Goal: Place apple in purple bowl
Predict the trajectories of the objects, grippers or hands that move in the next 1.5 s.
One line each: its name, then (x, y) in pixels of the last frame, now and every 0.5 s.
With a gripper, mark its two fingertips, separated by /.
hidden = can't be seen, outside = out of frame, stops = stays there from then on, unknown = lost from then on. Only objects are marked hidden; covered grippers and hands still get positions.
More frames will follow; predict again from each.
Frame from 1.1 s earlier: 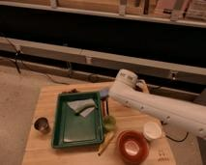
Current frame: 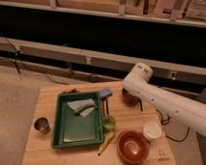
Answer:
robot's right gripper: (139, 88)/(140, 87) (136, 87)/(137, 86) (134, 93)/(138, 83) (131, 98)/(138, 80)

